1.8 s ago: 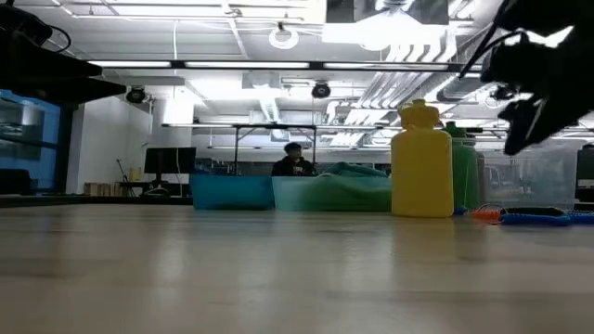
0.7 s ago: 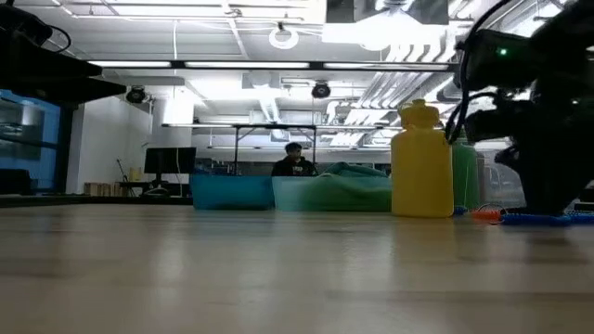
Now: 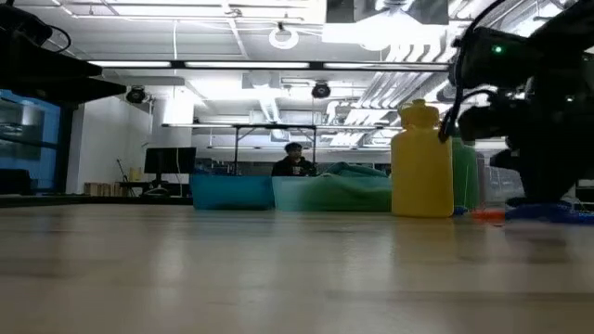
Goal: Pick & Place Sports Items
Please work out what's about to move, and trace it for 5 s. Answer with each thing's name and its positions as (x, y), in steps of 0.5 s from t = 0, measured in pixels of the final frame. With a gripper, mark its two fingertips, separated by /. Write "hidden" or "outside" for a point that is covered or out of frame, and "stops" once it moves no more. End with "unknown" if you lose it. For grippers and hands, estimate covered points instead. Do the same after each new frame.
blue coil bracelet: (536, 212) (497, 138) (495, 129) (499, 129) (510, 217) (510, 219) (510, 219) (510, 219) (510, 218) (535, 219) (508, 138)
black coil bracelet: (537, 203) (512, 145) (514, 135) (512, 132) (472, 214) (457, 215) stops
right gripper: (548, 208)/(539, 205) (511, 137)/(506, 137) (511, 127)/(506, 129) (507, 127)/(501, 127) (502, 129)/(495, 127) (493, 127)/(486, 125) (495, 156)/(488, 152) (504, 184)/(497, 181) (513, 212)/(506, 209) (552, 218)/(544, 217) (524, 134)/(517, 133)

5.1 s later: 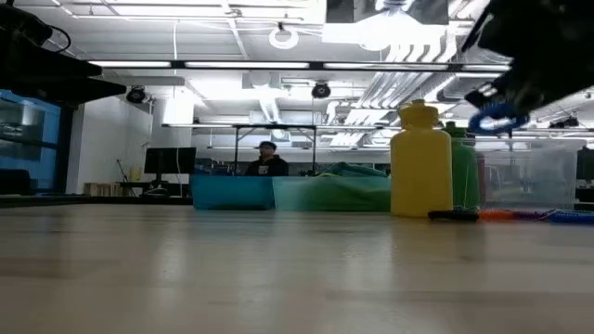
blue coil bracelet: (498, 118) (470, 62) (407, 25) (338, 15) (289, 53) (246, 87) (235, 111) (233, 187) (232, 205) stops
right gripper: (514, 113)/(508, 112) (471, 62)/(468, 64) (411, 25)/(411, 28) (343, 12)/(343, 17) (294, 48)/(295, 52) (249, 82)/(251, 86) (237, 105)/(239, 109) (234, 109)/(243, 117) (259, 77)/(269, 88) (301, 48)/(309, 61) (361, 45)/(371, 57)

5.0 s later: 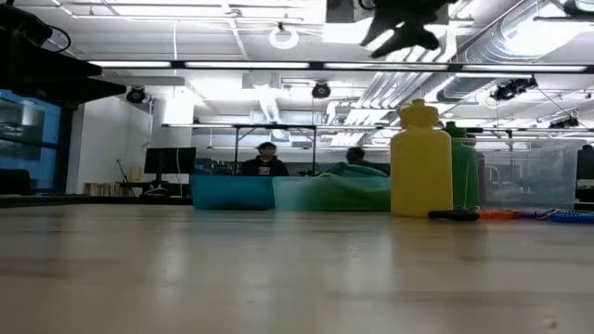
blue coil bracelet: (575, 218) (575, 218) (575, 218) (575, 218) (575, 218) (575, 218) (575, 218) (575, 218) (555, 218) (565, 182) (532, 107)
right gripper: (361, 45)/(371, 57) (431, 58)/(445, 67) (546, 81)/(540, 85) (589, 133)/(583, 136) (592, 179)/(592, 179) (592, 206)/(583, 204) (590, 220)/(573, 216) (575, 221)/(565, 218) (563, 223)/(556, 220) (584, 193)/(576, 191) (549, 99)/(544, 100)

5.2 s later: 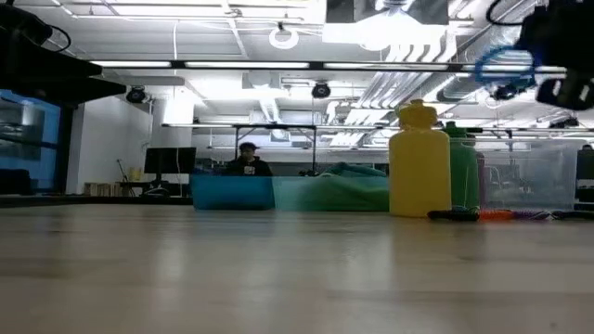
blue coil bracelet: (508, 67) (426, 7) (338, 3) (271, 30) (241, 88) (234, 152) (228, 202) stops
right gripper: (521, 45)/(518, 47) (436, 0)/(439, 1) (343, 1)/(346, 1) (272, 19)/(274, 22) (239, 79)/(241, 82) (238, 97)/(246, 104) (241, 104)/(254, 116) (269, 49)/(284, 66) (311, 53)/(330, 70) (356, 72)/(380, 88) (392, 91)/(418, 104)

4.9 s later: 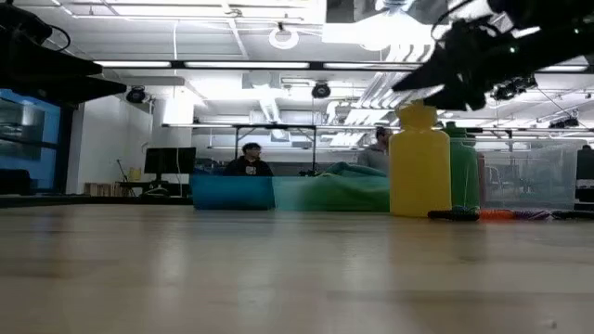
yellow water bottle: (420, 162) (420, 162) (420, 161) (452, 114) (484, 67) (505, 59) (509, 109) (505, 141) (504, 160) (504, 167) (504, 168)
right gripper: (392, 88)/(420, 102) (392, 105)/(411, 111) (393, 122)/(401, 120) (433, 77)/(448, 76) (473, 32)/(496, 33) (496, 26)/(524, 28) (493, 79)/(524, 80) (487, 109)/(519, 112) (483, 128)/(517, 130) (474, 121)/(513, 125) (462, 86)/(488, 94)

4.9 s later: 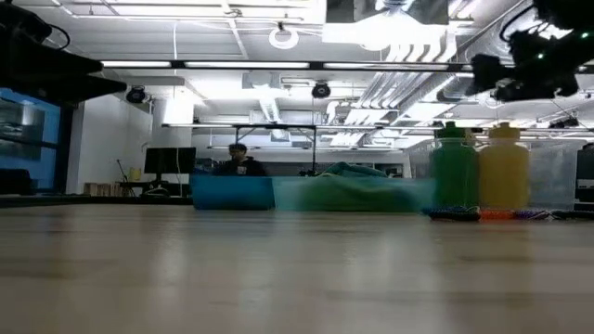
black coil bracelet: (455, 215) (455, 215) (455, 215) (455, 215) (452, 215) (444, 199) (403, 120) (364, 66) (320, 68) (273, 102) (242, 129)
right gripper: (466, 94)/(497, 97) (445, 58)/(455, 81) (449, 87)/(443, 111) (447, 171)/(446, 167) (461, 211)/(453, 206) (451, 201)/(446, 199) (405, 121)/(403, 123) (359, 65)/(361, 68) (314, 66)/(317, 69) (267, 101)/(271, 105) (238, 129)/(243, 133)

